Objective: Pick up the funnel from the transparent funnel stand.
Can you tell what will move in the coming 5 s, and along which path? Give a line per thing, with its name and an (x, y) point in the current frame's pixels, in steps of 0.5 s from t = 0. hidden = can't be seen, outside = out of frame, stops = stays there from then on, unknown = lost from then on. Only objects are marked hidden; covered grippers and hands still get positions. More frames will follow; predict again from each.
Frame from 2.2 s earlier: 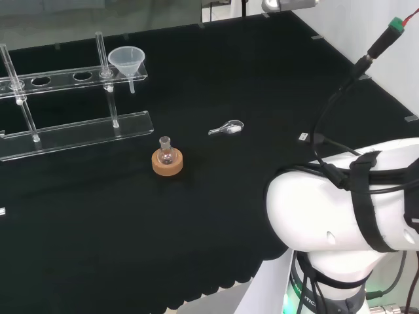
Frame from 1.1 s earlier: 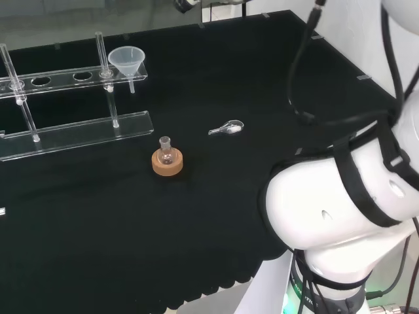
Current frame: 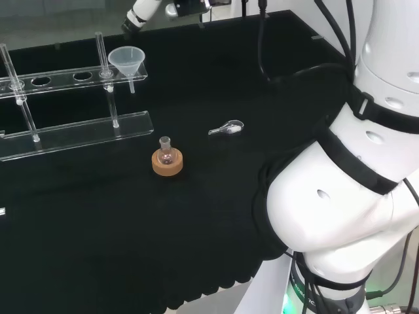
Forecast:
robot's hand: outside (124, 7) (117, 24) (121, 31) (117, 38) (111, 52) (114, 58) (118, 55) (115, 57) (112, 64) (134, 60)

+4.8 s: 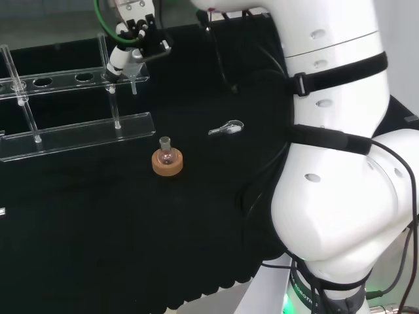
translucent plastic funnel: (130, 65) (130, 65) (130, 65) (130, 65) (130, 65) (130, 65) (130, 65) (129, 67) (131, 58) (134, 47) (136, 35)
robot's hand: (123, 64) (148, 56) (161, 53) (159, 52) (148, 54) (137, 58) (127, 62) (130, 63) (141, 67) (148, 61) (150, 47)

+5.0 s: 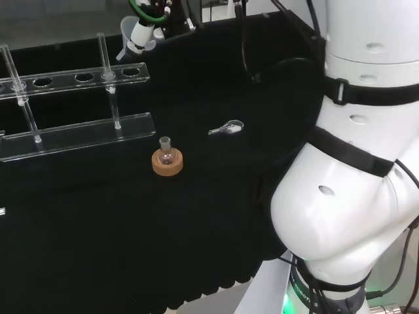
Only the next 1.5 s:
translucent plastic funnel: (136, 35) (143, 27) (157, 39) (168, 48)
robot's hand: (150, 47) (158, 41) (173, 51) (183, 62)

